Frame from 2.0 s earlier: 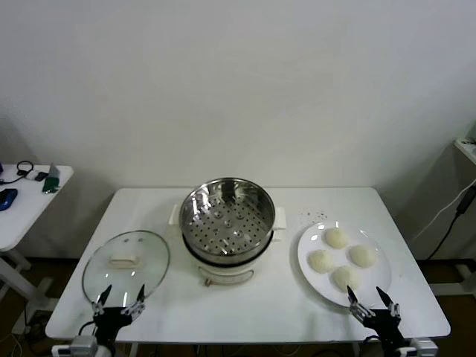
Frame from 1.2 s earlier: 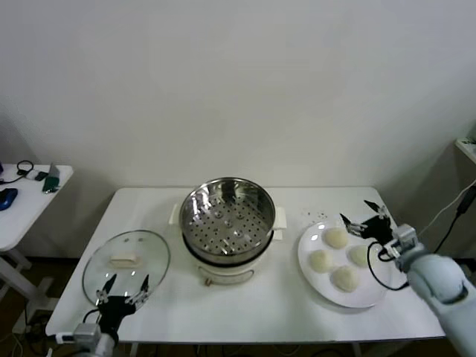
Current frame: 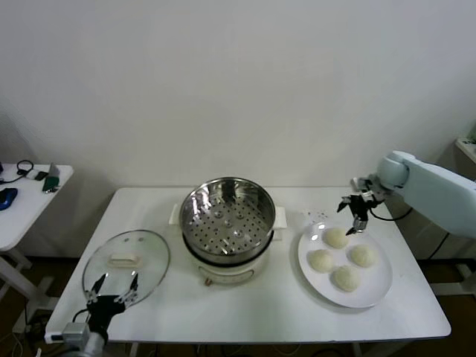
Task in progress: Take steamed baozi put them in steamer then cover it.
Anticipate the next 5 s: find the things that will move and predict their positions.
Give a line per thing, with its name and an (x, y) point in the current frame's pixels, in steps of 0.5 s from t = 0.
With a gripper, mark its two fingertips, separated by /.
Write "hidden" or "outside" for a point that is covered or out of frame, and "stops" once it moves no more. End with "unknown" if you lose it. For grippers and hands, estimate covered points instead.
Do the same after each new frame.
white baozi: (336, 238) (336, 238) (336, 238) (336, 232) (320, 200) (276, 168) (240, 184) (234, 198) (230, 201) stops
robot's left gripper: (106, 273)/(138, 272) (106, 277)/(138, 276) (106, 278)/(138, 277) (106, 277)/(138, 276) (106, 276)/(138, 276) (110, 271)/(141, 270) (111, 271)/(143, 271) (113, 273)/(145, 273) (114, 274)/(146, 274) (118, 272)/(149, 272) (120, 268)/(151, 268)
robot's right gripper: (342, 218)/(350, 241) (342, 226)/(349, 248) (339, 227)/(345, 249) (339, 226)/(344, 243) (313, 172)/(324, 189) (249, 162)/(269, 171) (230, 188)/(250, 192) (224, 200)/(243, 203) (220, 198)/(242, 203) (235, 180)/(260, 191) (306, 190)/(322, 215)

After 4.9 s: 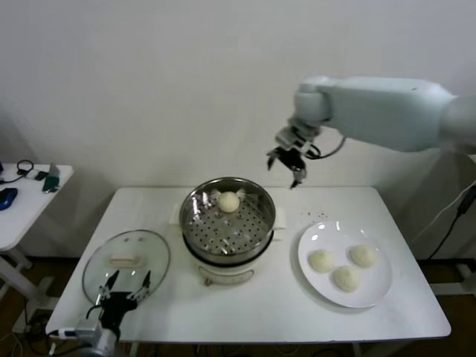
white baozi: (321, 260) (321, 260) (321, 260) (320, 260) (318, 260) (319, 229) (270, 173) (213, 197) (210, 207) (207, 216) (206, 220)
robot's right gripper: (295, 180)/(313, 203) (323, 224)/(332, 252) (326, 241)/(333, 268) (324, 248)/(331, 274) (322, 249)/(327, 270) (316, 202)/(321, 224) (253, 164)/(259, 188) (210, 193)/(218, 215) (205, 206)/(213, 227) (206, 207)/(214, 227) (208, 202)/(217, 227)

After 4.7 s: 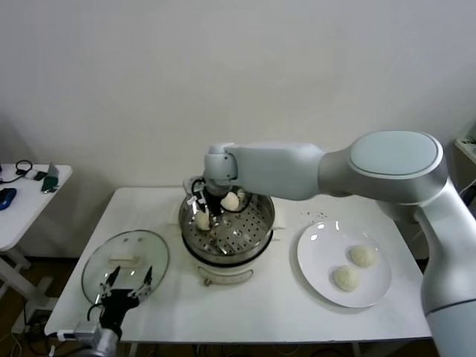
white baozi: (346, 278) (346, 278) (346, 278) (346, 278) (346, 278) (346, 278) (346, 278) (345, 277) (347, 268) (325, 201) (266, 210)
robot's right gripper: (207, 209)/(215, 229) (212, 195)/(222, 220) (278, 175)/(287, 201) (342, 216)/(352, 243) (354, 253)/(365, 282) (347, 262)/(356, 291) (345, 263)/(353, 291) (344, 265)/(352, 290) (345, 252)/(354, 273) (306, 184)/(323, 203) (232, 193)/(258, 202)

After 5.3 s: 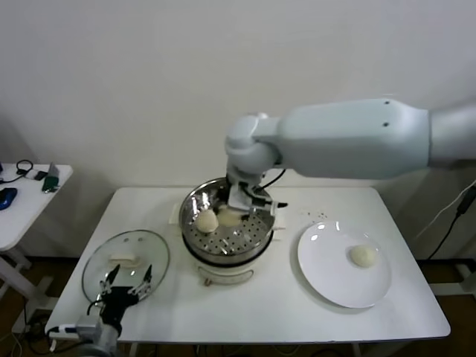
white baozi: (230, 215) (228, 239) (226, 242) stops
white baozi: (362, 256) (362, 256) (362, 256) (362, 256) (362, 256) (362, 256) (362, 256) (362, 256) (363, 255) (364, 253) (358, 234)
robot's right gripper: (218, 221)/(244, 226) (219, 239)/(245, 242) (215, 239)/(244, 243) (234, 209)/(262, 220) (316, 184)/(335, 206) (362, 217)/(375, 242) (367, 237)/(377, 262) (367, 242)/(376, 267) (364, 245)/(372, 268) (366, 245)/(373, 265) (357, 224)/(365, 243)

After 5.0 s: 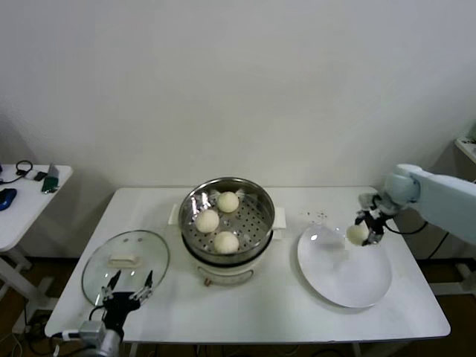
white baozi: (358, 234) (314, 182) (284, 196) (255, 211) (248, 218) stops
robot's left gripper: (122, 269)/(153, 269) (123, 265)/(154, 266) (120, 263)/(152, 263) (116, 263)/(148, 262) (116, 262)/(147, 262) (118, 261)/(149, 260) (116, 254)/(148, 253) (113, 246)/(145, 247) (99, 238)/(133, 243) (84, 230)/(114, 243) (99, 242)/(114, 258)
robot's right gripper: (357, 224)/(365, 243) (310, 174)/(319, 194) (265, 184)/(277, 204) (250, 204)/(262, 222) (248, 212)/(260, 230) (249, 192)/(261, 215) (263, 126)/(257, 152) (334, 126)/(315, 146) (380, 170)/(354, 183) (390, 240)/(362, 245) (382, 259)/(353, 259)

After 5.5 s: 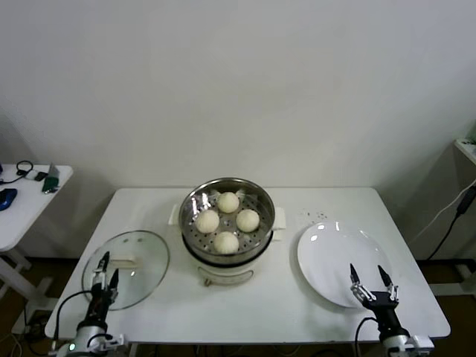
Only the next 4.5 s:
glass lid with cream handle: (126, 269) (126, 269) (126, 269) (126, 269) (126, 268) (126, 266) (135, 250) (147, 229) (158, 208) (201, 198)
robot's left gripper: (110, 250)/(119, 267) (112, 246)/(121, 263) (114, 242)/(123, 257) (116, 245)/(121, 256) (120, 251)/(122, 254) (122, 249)/(123, 250) (115, 237)/(115, 239) (106, 206)/(107, 207) (137, 182)/(138, 184) (192, 174)/(193, 176)

